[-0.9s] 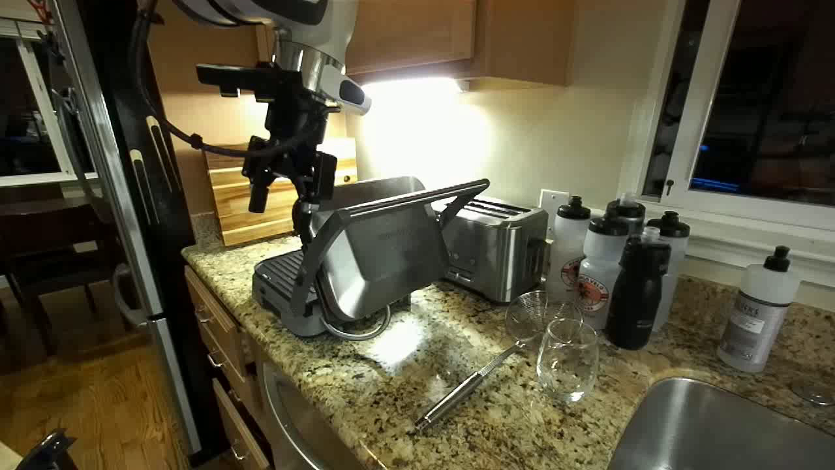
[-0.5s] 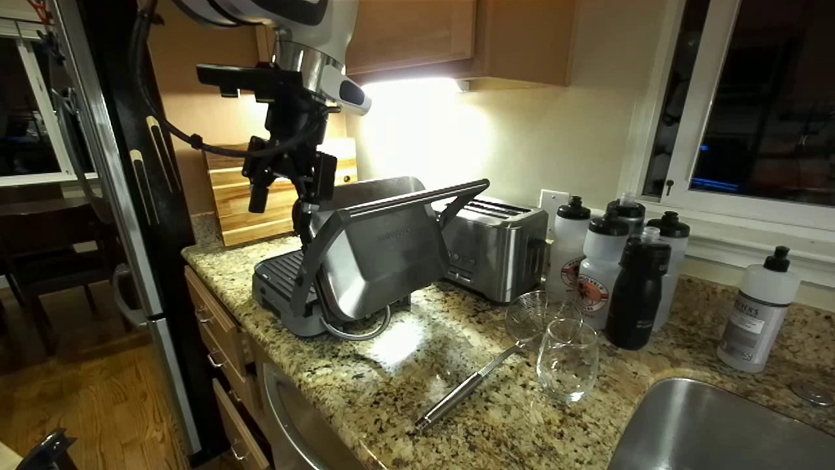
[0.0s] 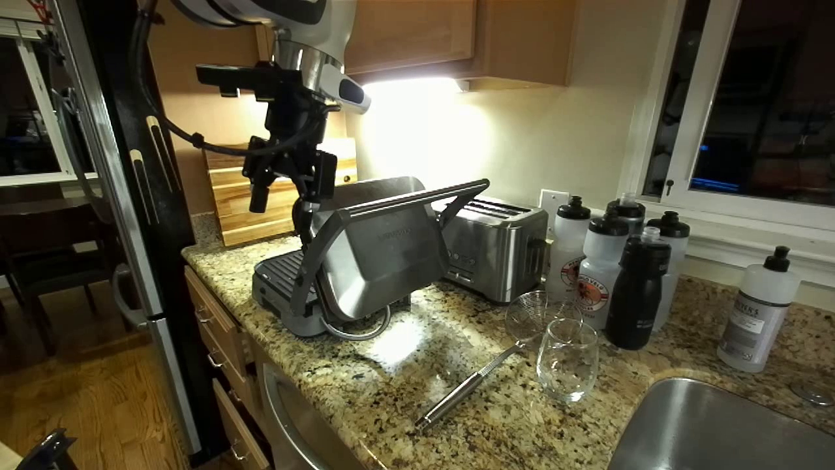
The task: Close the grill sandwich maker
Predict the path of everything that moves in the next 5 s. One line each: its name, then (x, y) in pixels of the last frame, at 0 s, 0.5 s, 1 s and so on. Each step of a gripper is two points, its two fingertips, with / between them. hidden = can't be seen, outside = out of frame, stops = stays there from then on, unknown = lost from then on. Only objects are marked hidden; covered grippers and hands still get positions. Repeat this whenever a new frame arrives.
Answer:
stainless steel grill lid with handle: (374, 251) (374, 251) (374, 251) (374, 251) (374, 251) (374, 251) (374, 251) (374, 250) (369, 245) (359, 238) (349, 233)
gripper: (300, 230)/(259, 215) (325, 199)/(282, 192) (378, 171)/(334, 170) (420, 187)/(378, 183) (435, 198)/(393, 194) (434, 212)/(394, 206) (428, 213)/(404, 209) (423, 215)/(413, 213) (417, 205)/(407, 203) (390, 179)/(381, 177) (359, 163)/(351, 162)

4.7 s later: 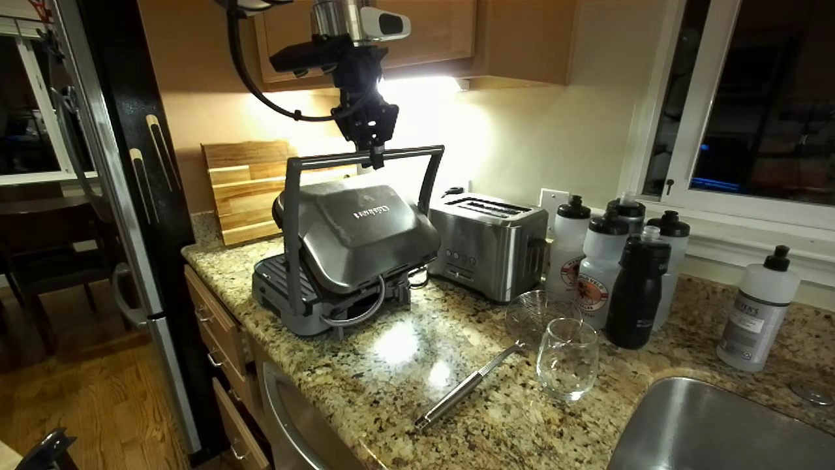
stainless steel grill lid with handle: (355, 235) (343, 232) (337, 235) (333, 241) (332, 243) (330, 246) (328, 249) stops
gripper: (378, 170)/(369, 169) (342, 162)/(334, 161) (311, 180)/(305, 177) (300, 199)/(294, 196) (300, 201)/(294, 198) (297, 207)/(292, 204) (295, 219)/(289, 216) (295, 221)/(289, 217) (296, 216)/(282, 209) (293, 200)/(270, 190) (305, 177)/(281, 170)

